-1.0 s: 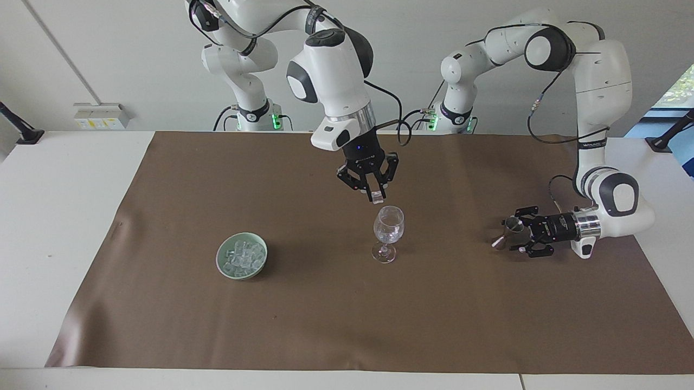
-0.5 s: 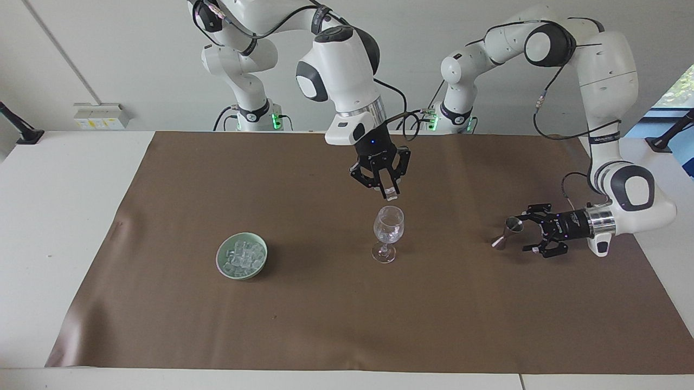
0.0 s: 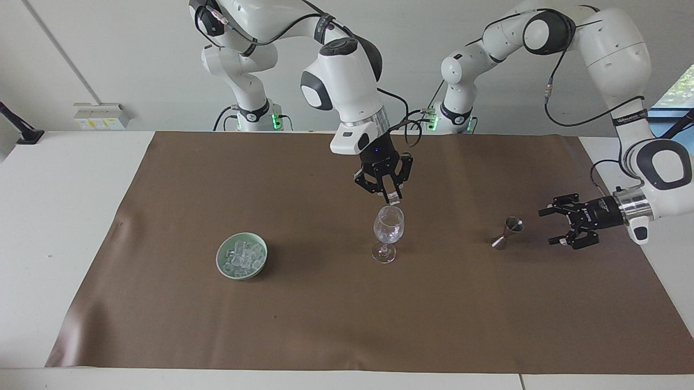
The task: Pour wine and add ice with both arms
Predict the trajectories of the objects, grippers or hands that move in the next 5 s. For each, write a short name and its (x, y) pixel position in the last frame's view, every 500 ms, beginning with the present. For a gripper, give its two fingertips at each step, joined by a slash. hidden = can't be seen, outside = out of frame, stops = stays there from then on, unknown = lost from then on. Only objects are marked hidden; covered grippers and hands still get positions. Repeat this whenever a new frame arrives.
clear ice cube: (394, 197) (391, 205) (390, 210) (393, 215) (393, 215) (393, 215) (392, 215) (391, 215) (390, 228) stops
robot's left gripper: (549, 241)/(540, 216) (574, 226)/(565, 203) (588, 208)/(583, 191) (586, 188)/(592, 177) (577, 175)/(594, 167) (567, 166)/(593, 162) (555, 162)/(588, 160) (549, 160)/(584, 159) (547, 158)/(582, 158) (547, 155)/(583, 154) (548, 147)/(588, 148)
robot's right gripper: (389, 201)/(399, 198) (386, 210)/(396, 206) (386, 215)/(396, 211) (390, 220)/(400, 216) (390, 220)/(400, 216) (389, 221)/(399, 217) (388, 220)/(398, 217) (388, 220)/(398, 217) (387, 221)/(399, 216) (389, 215)/(401, 211) (351, 211)/(368, 207)

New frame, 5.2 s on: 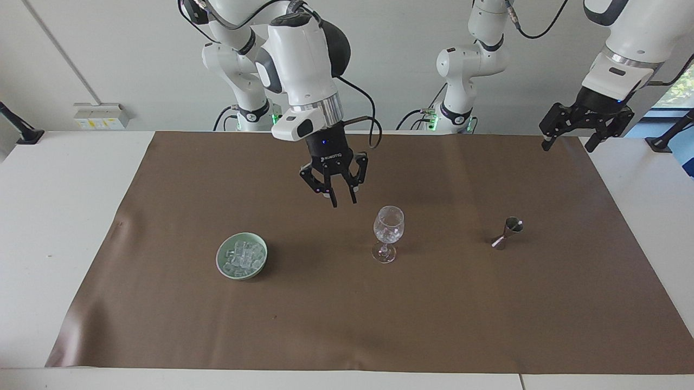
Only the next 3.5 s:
robot's left gripper: (547, 148)/(587, 149) (542, 149)/(583, 149) (544, 143)/(585, 144) (540, 138)/(580, 139) (534, 137)/(575, 139) (534, 137)/(575, 139) (531, 132)/(571, 134) (532, 132)/(572, 133)
robot's right gripper: (336, 205)/(354, 201) (291, 181)/(312, 179) (206, 157)/(243, 157) (128, 139)/(172, 141) (127, 136)/(170, 138) (133, 137)/(177, 137) (124, 136)/(167, 137) (133, 133)/(174, 133)

